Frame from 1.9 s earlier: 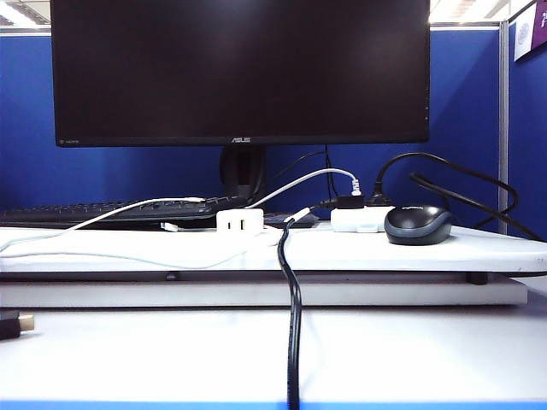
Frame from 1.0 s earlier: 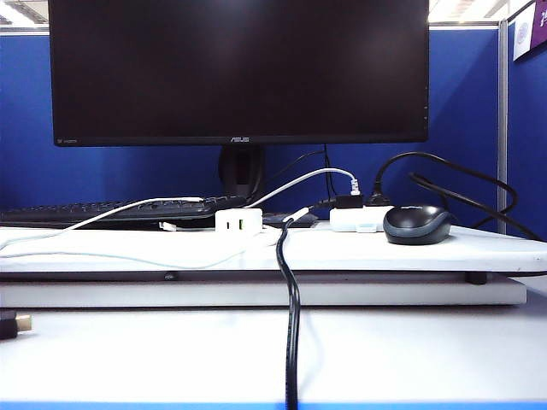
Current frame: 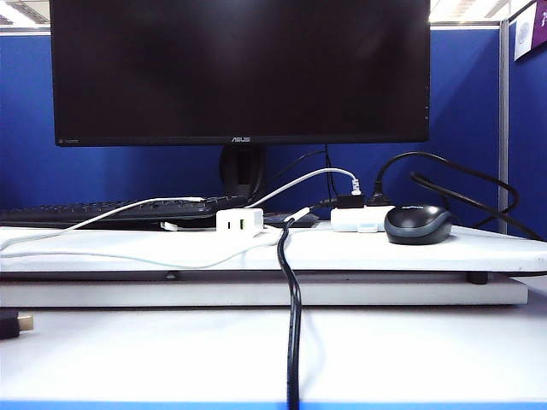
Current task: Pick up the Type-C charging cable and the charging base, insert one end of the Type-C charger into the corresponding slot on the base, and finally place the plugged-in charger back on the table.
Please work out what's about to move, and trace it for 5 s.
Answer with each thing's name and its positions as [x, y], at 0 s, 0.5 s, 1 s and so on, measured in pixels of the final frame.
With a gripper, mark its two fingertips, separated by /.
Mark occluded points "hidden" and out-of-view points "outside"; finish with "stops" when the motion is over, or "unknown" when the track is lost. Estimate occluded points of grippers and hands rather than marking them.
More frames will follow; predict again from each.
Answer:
white Type-C charging cable: [111, 255] [111, 255] [111, 255] [111, 255] [109, 257] [107, 261] [107, 265] [107, 265] [107, 265] [107, 272] [105, 274]
robot's left gripper: outside [167, 83]/[168, 83] [188, 166]/[198, 173] [206, 192]/[213, 200] [208, 201]/[208, 202] [203, 144]/[203, 144] [173, 181]/[175, 191] [193, 208]/[190, 220] [201, 222]/[198, 233] [204, 231]/[202, 239] [203, 235]/[203, 236]

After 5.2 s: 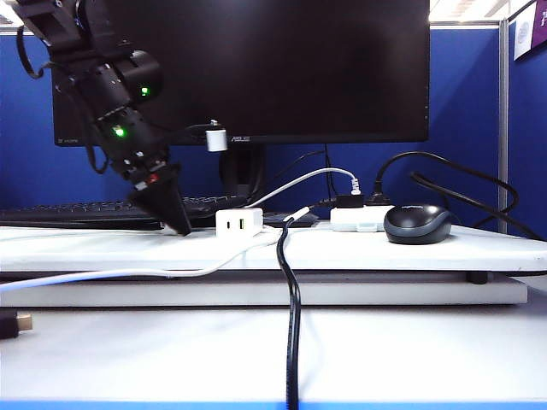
white Type-C charging cable: [104, 273] [104, 275] [104, 275] [104, 275] [104, 275] [104, 275] [104, 275] [104, 277] [97, 278] [83, 288] [58, 269]
robot's left gripper: [199, 232]/[198, 237] [186, 199]/[182, 211] [178, 230]/[171, 240] [172, 216]/[167, 223] [176, 226]/[171, 234] [179, 232]/[174, 239] [176, 237]/[175, 239] [206, 213]/[205, 213] [247, 129]/[247, 128] [249, 48]/[249, 46] outside
robot's right gripper: outside outside outside outside outside outside outside outside outside [363, 3]/[363, 3] [292, 49]/[292, 49]

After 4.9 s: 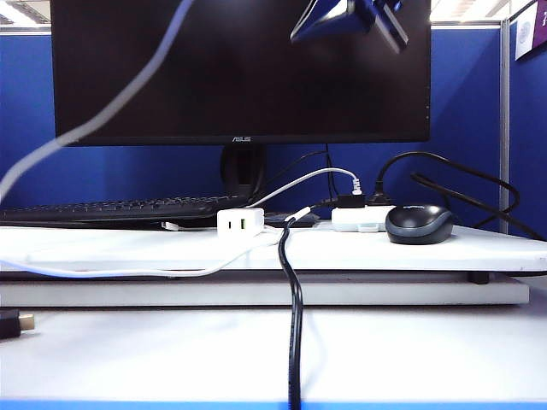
white Type-C charging cable: [64, 273] [51, 264] [51, 265] [51, 265] [51, 267] [51, 268] [51, 270] [57, 257] [70, 224] [105, 178] [123, 161]
white charging base: [239, 222] [239, 222] [239, 222] [239, 222] [239, 222] [239, 222] [232, 222] [211, 218] hidden hidden hidden
robot's right gripper: [297, 30]/[297, 30] [244, 75]/[244, 75] [233, 165]/[233, 165] [209, 156]/[266, 183] [203, 125]/[260, 150] [209, 190]/[266, 206] [214, 219]/[247, 229] [177, 164]/[205, 185] outside outside outside

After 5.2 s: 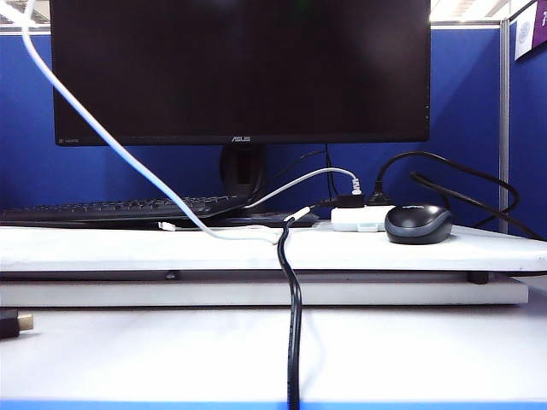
white Type-C charging cable: [128, 158] [128, 161] [126, 164] [124, 166] [124, 167] [128, 163] [142, 149] [139, 154] [134, 161] [133, 163] [130, 167]

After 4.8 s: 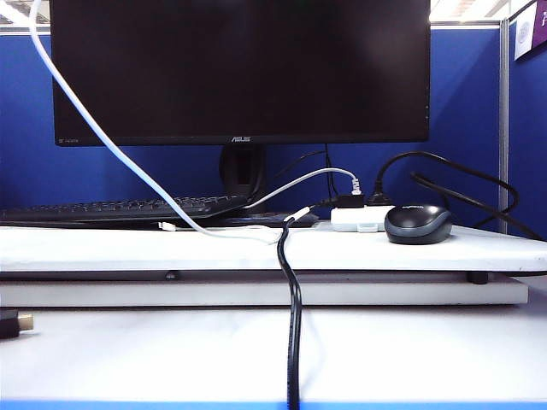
white Type-C charging cable: [132, 165] [123, 173] [93, 193] [99, 217] [137, 267] [145, 278] stops
robot's right gripper: outside outside outside outside [133, 189]/[163, 198] [192, 8]/[192, 8] outside outside outside outside outside

